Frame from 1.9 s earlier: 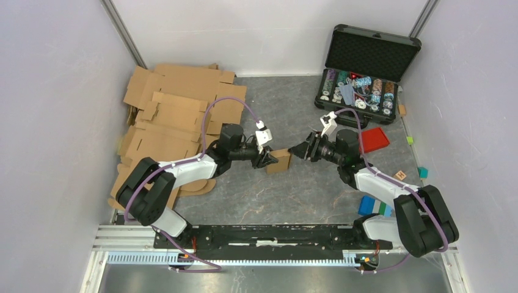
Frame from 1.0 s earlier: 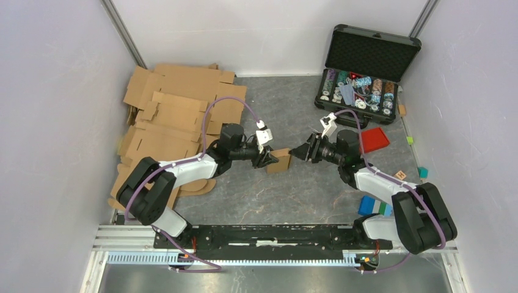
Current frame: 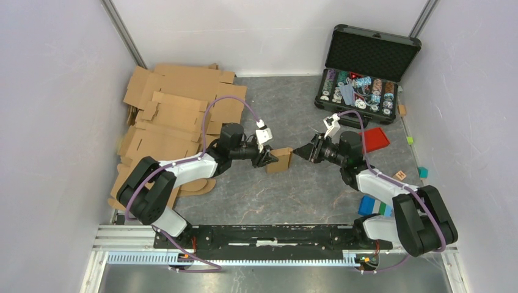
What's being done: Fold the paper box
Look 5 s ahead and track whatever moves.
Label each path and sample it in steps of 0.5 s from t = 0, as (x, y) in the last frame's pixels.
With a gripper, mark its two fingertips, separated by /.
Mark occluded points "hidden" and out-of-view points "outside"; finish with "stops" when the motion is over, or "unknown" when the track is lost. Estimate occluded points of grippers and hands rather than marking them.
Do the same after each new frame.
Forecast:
robot's left gripper: (276, 154)/(278, 159) (276, 154)/(277, 159) (276, 154)/(278, 159) (276, 155)/(278, 160) (277, 157)/(279, 162) (277, 157)/(279, 162) (278, 158)/(279, 163) (278, 158)/(279, 163) (275, 159)/(277, 168) (271, 150)/(277, 163) (283, 142)/(288, 148)
robot's right gripper: (294, 150)/(297, 150) (292, 151)/(295, 150) (292, 152)/(294, 152) (300, 162)/(303, 160) (298, 155)/(303, 150) (294, 158)/(299, 153) (292, 161)/(296, 157) (291, 159)/(293, 157) (291, 158)/(291, 158) stops

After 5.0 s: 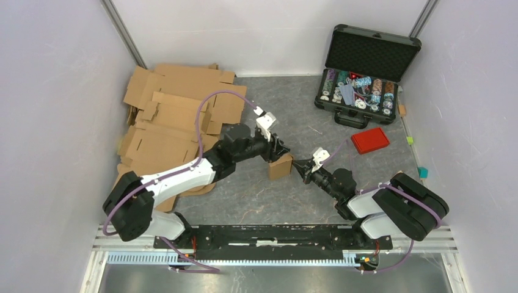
robot's left gripper: (284, 143)/(289, 148) (289, 162)/(289, 162) (272, 164)/(272, 164) (284, 161)/(284, 161) (284, 154)/(293, 152) stops

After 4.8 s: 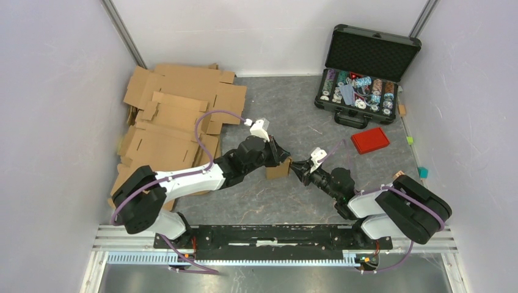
robot's left gripper: (287, 153)/(288, 153) (288, 154)/(289, 154) (287, 153)/(291, 153) (261, 150)/(279, 156) (267, 156)/(278, 170) (276, 160)/(280, 167) (277, 161)/(280, 166) (279, 162)/(281, 168) (279, 161)/(281, 166) (275, 154)/(280, 164) (271, 150)/(278, 160)

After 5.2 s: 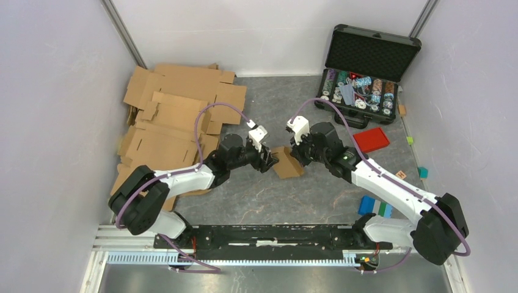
small brown paper box: (287, 163) (285, 163) (283, 163) (283, 162) (274, 160) (264, 161) (261, 161) stops
robot's left gripper: (269, 149)/(278, 158) (270, 138)/(281, 146) (282, 134)/(282, 134) (274, 134)/(274, 134) (265, 139)/(265, 139) (243, 147)/(243, 147) (241, 152)/(241, 152) (233, 146)/(233, 146) (237, 143)/(237, 143) (242, 142)/(242, 142) (246, 145)/(246, 145)
robot's right gripper: (291, 153)/(291, 153) (291, 153)/(291, 153) (290, 154)/(290, 154) (290, 153)/(290, 153) (280, 150)/(280, 150) (265, 153)/(266, 152) (254, 162)/(265, 146) (263, 162)/(276, 144) (262, 170)/(271, 156) (264, 169)/(268, 161) (265, 167)/(268, 162)

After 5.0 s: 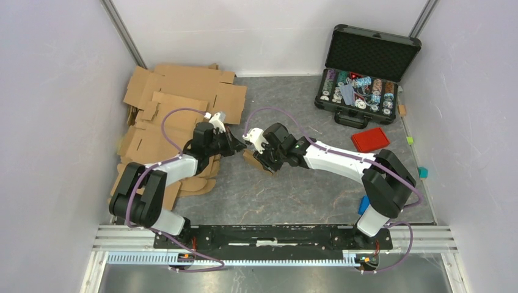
small brown paper box: (259, 162) (259, 162) (261, 163) (277, 169) (285, 173) stops
robot's left gripper: (246, 146)/(246, 146) (246, 146)/(246, 146) (241, 146)/(243, 146) (240, 153)/(245, 154) (261, 155)/(263, 159) (267, 156)/(268, 158) (270, 158)/(270, 160) stops
robot's right gripper: (265, 167)/(268, 162) (264, 167)/(267, 162) (267, 167)/(269, 162) (287, 175)/(290, 171) stops

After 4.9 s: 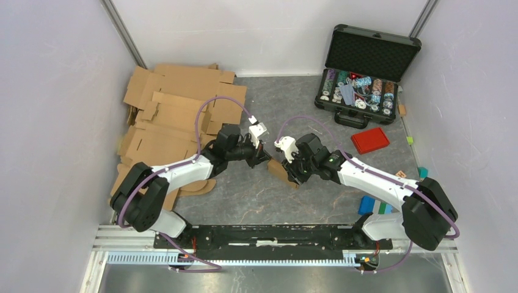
robot's left gripper: (271, 158)/(271, 158) (271, 159)/(271, 159) (271, 161)/(271, 161) (271, 163)/(271, 163) (271, 163)/(271, 163) (271, 163)/(271, 163) (267, 167)/(270, 171) (264, 157)/(269, 160) stops
robot's right gripper: (289, 178)/(292, 174) (289, 178)/(292, 174) (286, 183)/(294, 171) (276, 175)/(287, 160) (280, 162)/(280, 162) stops

